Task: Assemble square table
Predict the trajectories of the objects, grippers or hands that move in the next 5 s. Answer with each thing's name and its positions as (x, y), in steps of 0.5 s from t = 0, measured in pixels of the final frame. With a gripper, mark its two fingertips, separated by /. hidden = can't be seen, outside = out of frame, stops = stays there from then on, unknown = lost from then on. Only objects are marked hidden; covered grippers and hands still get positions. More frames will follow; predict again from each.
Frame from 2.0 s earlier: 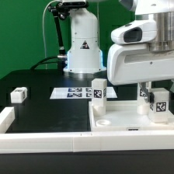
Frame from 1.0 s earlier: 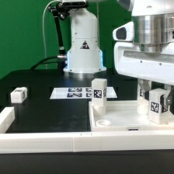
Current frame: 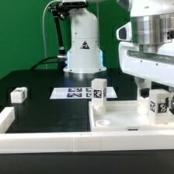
gripper: (147, 97)/(169, 106) (144, 100)/outside (144, 102)/outside (148, 103)/(172, 100) (153, 102)/(167, 101) (152, 102)/(166, 103) (152, 100)/(162, 104) (149, 98)/(167, 106) (148, 97)/outside (145, 99)/outside (144, 101)/outside

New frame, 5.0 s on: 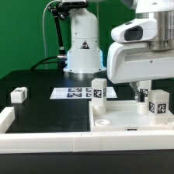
white square tabletop: (128, 119) (128, 119) (128, 119) (128, 118) (128, 118) (128, 119) (128, 119) (128, 119) (128, 119) (127, 118) (122, 117)
white table leg: (158, 108) (158, 108) (158, 108) (159, 108) (158, 108) (158, 108) (158, 108) (158, 108) (158, 108) (157, 108) (148, 109)
gripper: (144, 101)/outside (153, 101)/(167, 99) (152, 100)/(167, 100) (153, 99)/(165, 102) (153, 98)/(161, 102) (146, 96)/(171, 104) (145, 98)/outside (144, 101)/outside (145, 102)/(172, 99) (152, 101)/(166, 100) (144, 101)/(158, 103)

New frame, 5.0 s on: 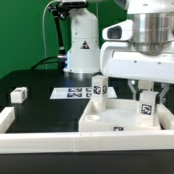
white square tabletop: (122, 117) (117, 114) (119, 117) stops
white table leg: (148, 109) (138, 108) (141, 110) stops
gripper: (144, 101)/(158, 103) (133, 100)/(147, 103) (128, 92)/(160, 96) (109, 74)/(142, 75) (103, 75)/(136, 75) (77, 79)/(109, 78) (65, 80)/(96, 79) (32, 83)/(60, 84) (10, 81)/(37, 82) outside/(21, 85) outside/(10, 85)

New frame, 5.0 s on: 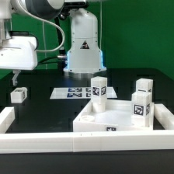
white table leg: (19, 95) (19, 95) (19, 95) (19, 95) (19, 95) (19, 95) (19, 95) (19, 95) (20, 92) (21, 89) (26, 75)
gripper: outside/(10, 85) outside/(14, 84) outside/(19, 85) (4, 89)/(26, 88) (6, 89)/(27, 88) (6, 90)/(27, 89) (9, 92)/(30, 92) (9, 93)/(30, 93) (15, 93)/(24, 93) (15, 91)/(24, 91) (21, 73)/(31, 72)

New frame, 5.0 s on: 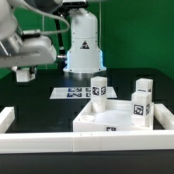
white table leg: (26, 75) (26, 77) (32, 69) (28, 67) (36, 67) (52, 68) (58, 70) (66, 78) (75, 80) (80, 83) (83, 86)
gripper: (21, 73)/(31, 72) (21, 76)/(31, 75) (27, 69)/(38, 68) (22, 64)/(33, 63) (29, 65)/(41, 65) (54, 66)/(67, 66) (53, 68)/(65, 68) (63, 78)/(76, 78) (73, 78)/(87, 79) (75, 81)/(89, 82) (78, 84)/(91, 84)

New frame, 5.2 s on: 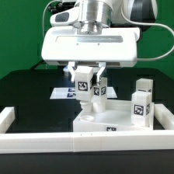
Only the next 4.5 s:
white square tabletop: (119, 117) (119, 117) (119, 117) (117, 117) (116, 117) (116, 116) stops
white table leg: (141, 110) (141, 109) (141, 109) (140, 109) (138, 108) (136, 108) stops
white table leg: (85, 87) (86, 92) (87, 97) (86, 100) (86, 102) (84, 101) (83, 101) stops
gripper: (79, 84)/(92, 84) (79, 91)/(92, 92) (81, 93)/(94, 94) (79, 98)/(93, 99) (81, 99)/(94, 101) (78, 100)/(91, 101) (68, 99)/(97, 102) (62, 86)/(91, 87) (62, 92)/(91, 93) (66, 95)/(95, 94)

